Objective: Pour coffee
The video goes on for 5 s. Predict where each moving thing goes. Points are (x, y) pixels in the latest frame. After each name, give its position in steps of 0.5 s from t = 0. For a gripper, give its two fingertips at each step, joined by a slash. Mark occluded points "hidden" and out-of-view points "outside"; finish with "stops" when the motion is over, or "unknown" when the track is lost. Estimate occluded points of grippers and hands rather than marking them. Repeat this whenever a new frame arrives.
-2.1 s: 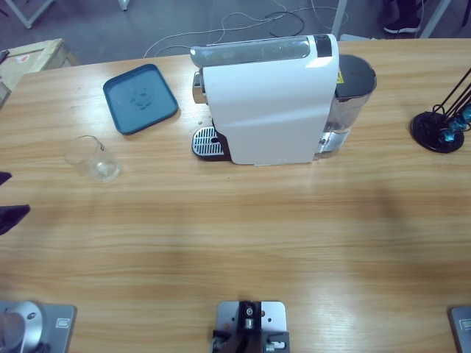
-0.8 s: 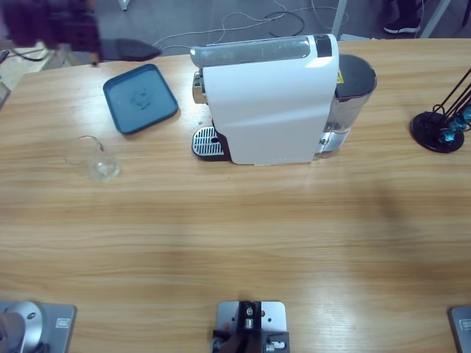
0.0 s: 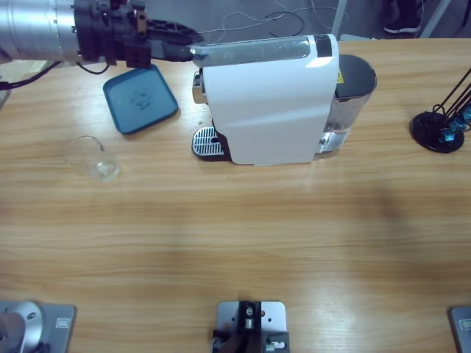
silver coffee machine lever: (250, 50) (288, 25) (306, 13) stops
blue coffee capsule: hidden hidden hidden hidden hidden hidden hidden hidden (343, 43) (208, 25) (229, 32)
left gripper: (204, 39)/(208, 54) outside outside (64, 103)/(99, 131) (51, 131)/(89, 163) (52, 132)/(90, 164) (54, 136)/(92, 168) (57, 141)/(94, 174) (57, 143)/(94, 181) (61, 145)/(97, 186) (71, 140)/(108, 180)
right gripper: outside outside outside outside outside outside outside outside (344, 39)/(329, 63) (218, 28)/(214, 45) (236, 35)/(233, 50)

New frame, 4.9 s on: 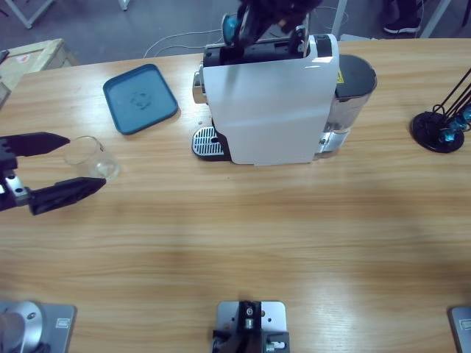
silver coffee machine lever: (306, 13) (306, 13) (306, 13) (306, 13) (306, 13) (306, 13) (298, 13) (290, 13) (260, 18) (247, 43) (247, 45)
blue coffee capsule: (232, 30) (217, 38) (217, 41) (224, 39) hidden hidden hidden hidden hidden hidden hidden
left gripper: (71, 140)/(107, 180) (74, 140)/(111, 179) (75, 141)/(111, 180) (76, 142)/(112, 180) (76, 145)/(112, 183) (77, 146)/(113, 184) (77, 147)/(112, 185) (76, 148)/(111, 186) (75, 152)/(109, 190) (71, 154)/(104, 192) (69, 154)/(103, 191)
right gripper: (238, 33)/(235, 49) (226, 42)/(224, 57) (225, 44)/(224, 60) (233, 43)/(231, 57) (232, 38)/(228, 57) (218, 21)/(216, 35) outside outside (227, 0)/(230, 7) (235, 37)/(235, 44) (234, 39)/(234, 46)

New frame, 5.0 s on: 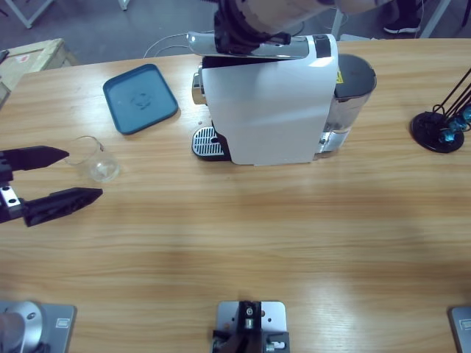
clear glass cup: (93, 158) (93, 158) (93, 158) (93, 158) (93, 158) (93, 158) (93, 157) (136, 135) (173, 125) (190, 125) (195, 125)
left gripper: (69, 154)/(103, 191) (66, 152)/(101, 189) (59, 150)/(96, 182) (28, 149)/(73, 161) (52, 155)/(85, 157) (99, 157)/(121, 158) (99, 160)/(119, 160) (139, 128)/(158, 149) (178, 115)/(193, 143) (196, 115)/(209, 142) (200, 115)/(214, 142)
right gripper: (234, 39)/(234, 46) (233, 41)/(233, 49) (235, 42)/(235, 52) (392, 66)/(349, 99) (467, 131)/(409, 174) (470, 143)/(428, 188) (470, 143)/(441, 187) (470, 144)/(457, 188) (470, 144)/(466, 188) outside outside

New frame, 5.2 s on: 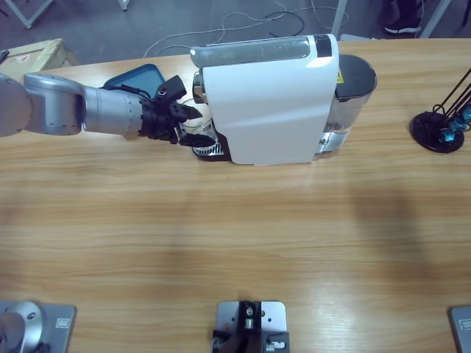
left gripper: (202, 115)/(216, 142) (205, 117)/(219, 150) (135, 110)/(158, 140) (98, 125)/(128, 150) (98, 128)/(127, 152) (99, 133)/(129, 157) (100, 134)/(130, 158) (101, 136)/(131, 159) (102, 138)/(132, 162) (104, 142)/(133, 166) (106, 143)/(135, 168)
right gripper: outside outside outside outside (329, 12)/(328, 17) (323, 15)/(322, 21) (324, 22)/(323, 28) (324, 33)/(323, 38) (322, 31)/(321, 37) (323, 22)/(322, 27) (326, 8)/(326, 13)

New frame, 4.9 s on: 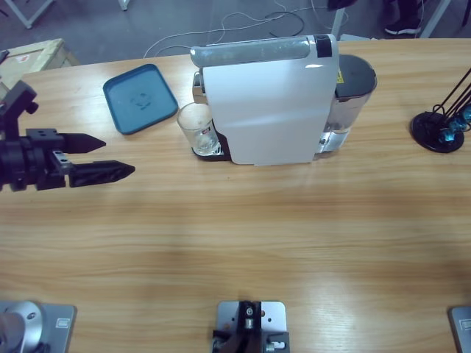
left gripper: (106, 143)/(135, 168) (106, 143)/(135, 168) (107, 143)/(135, 168) (107, 143)/(135, 168) (109, 145)/(137, 170) (107, 155)/(132, 184) (102, 153)/(127, 183) (99, 153)/(124, 182) (92, 155)/(117, 184) (96, 152)/(121, 180) (141, 126)/(164, 158)
right gripper: (329, 5)/(328, 10) (317, 20)/(316, 25) (307, 33)/(306, 39) (306, 43)/(305, 48) (349, 68)/(347, 74) (453, 160)/(448, 163) (451, 167)/(446, 170) (455, 162)/(443, 172) (464, 152)/(442, 172) (470, 143)/(439, 174) (468, 141)/(428, 179)

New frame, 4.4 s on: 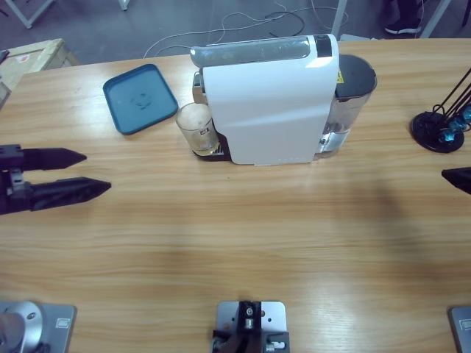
clear glass cup: (198, 129) (198, 129) (198, 129) (198, 129) (197, 129) (166, 109) (116, 75) (125, 79) (128, 84) stops
left gripper: (87, 157)/(112, 185) (132, 131)/(155, 162) (177, 106)/(199, 140) (189, 102)/(211, 135) (195, 106)/(213, 134) (163, 92)/(180, 108) (110, 65)/(127, 66) (121, 68)/(136, 70) (125, 70)/(141, 75) (100, 58)/(124, 62) (81, 110)/(110, 128)
right gripper: (470, 143)/(442, 173) (469, 141)/(431, 178) (467, 139)/(419, 182) (459, 145)/(411, 187) (456, 147)/(408, 189) (455, 147)/(407, 189) (455, 148)/(407, 189) (447, 151)/(401, 192) (445, 152)/(400, 193) (448, 150)/(401, 191) (462, 146)/(419, 187)

